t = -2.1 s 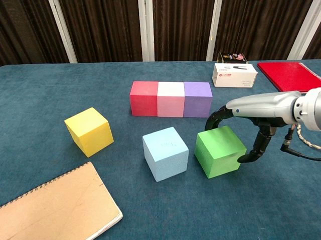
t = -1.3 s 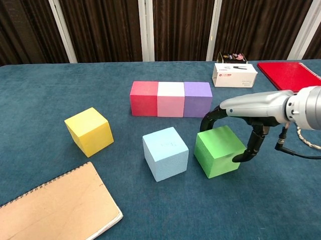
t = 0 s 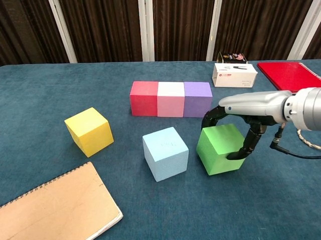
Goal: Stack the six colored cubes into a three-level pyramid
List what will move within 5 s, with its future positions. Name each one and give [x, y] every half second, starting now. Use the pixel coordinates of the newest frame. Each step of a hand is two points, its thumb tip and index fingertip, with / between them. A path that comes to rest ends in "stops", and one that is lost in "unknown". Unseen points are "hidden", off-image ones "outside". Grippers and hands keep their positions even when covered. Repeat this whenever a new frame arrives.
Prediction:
green cube: [223, 149] [238, 124] [230, 60] [193, 41] [189, 52] [193, 63] [189, 69] [187, 72] [186, 73] stops
right robot hand: [228, 157]/[204, 130] [243, 130]/[220, 103] [232, 63]/[214, 37] [191, 40]/[177, 18] [185, 52]/[176, 33] [189, 63]/[180, 46] [185, 69]/[176, 50] [182, 72]/[174, 53] [182, 73]/[174, 55] stops

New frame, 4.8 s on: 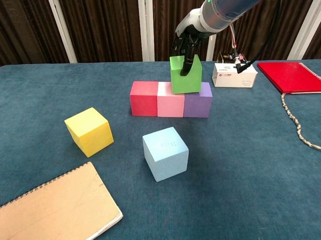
right robot hand: [182, 74]/[174, 56] [184, 76]/[175, 57] [183, 76]/[175, 58] [182, 76]/[174, 58] [181, 77]/[173, 59] [181, 77]/[173, 58] [181, 76]/[173, 59] [180, 75]/[170, 62] [179, 71]/[169, 53] [196, 50]/[193, 26] [277, 29]/[301, 0]

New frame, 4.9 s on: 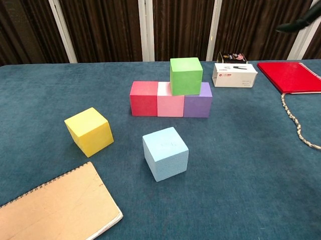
left robot hand: outside outside outside [19, 111]/[46, 75] [33, 108]/[64, 73] [54, 107]/[93, 73] [58, 117]/[100, 85] [61, 132]/[104, 101] [68, 137]/[105, 112] [70, 137]/[102, 116] [71, 135]/[100, 114]

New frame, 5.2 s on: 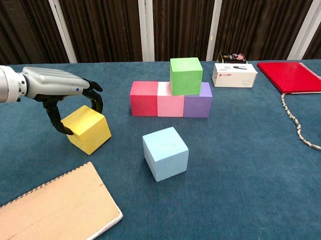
yellow cube: [86, 130] [60, 111] [43, 101] [58, 104] [62, 106] [58, 112] stops
left robot hand: [72, 134]/[99, 113] [48, 115]/[70, 92] [34, 105]/[51, 83] [54, 107]/[63, 85] [58, 109]/[67, 88] [51, 109]/[64, 77] [42, 98]/[62, 60] [21, 95]/[43, 51] [16, 106]/[33, 66] [36, 111]/[50, 78] [46, 112]/[58, 84]

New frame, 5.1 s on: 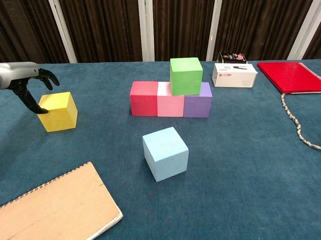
yellow cube: [58, 112] [58, 112] [57, 112] [58, 111] [59, 110] [60, 110] [63, 107] [66, 92] [90, 63] [120, 57] [131, 65]
left robot hand: [48, 112]/[59, 85] [47, 116]/[57, 92] [47, 115]/[56, 91] [48, 114]/[56, 92] [49, 114]/[58, 92] [50, 113]/[60, 92] [55, 110]/[64, 89] [57, 94]/[68, 73] [77, 63]/[94, 42] [109, 56]/[124, 36] [122, 64]/[134, 45]

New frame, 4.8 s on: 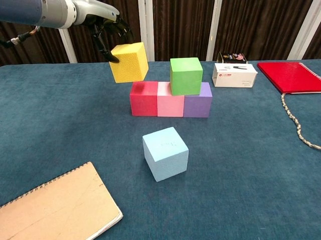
yellow cube: [129, 62] [135, 69] [143, 71] [146, 71] [151, 72] [153, 74] [154, 75] stops
left robot hand: [118, 61]/[132, 42] [127, 68]/[138, 48] [136, 71]/[146, 52] [139, 71]/[149, 52] [144, 73]/[154, 53] [147, 75]/[156, 55] [149, 76]/[157, 55] stops

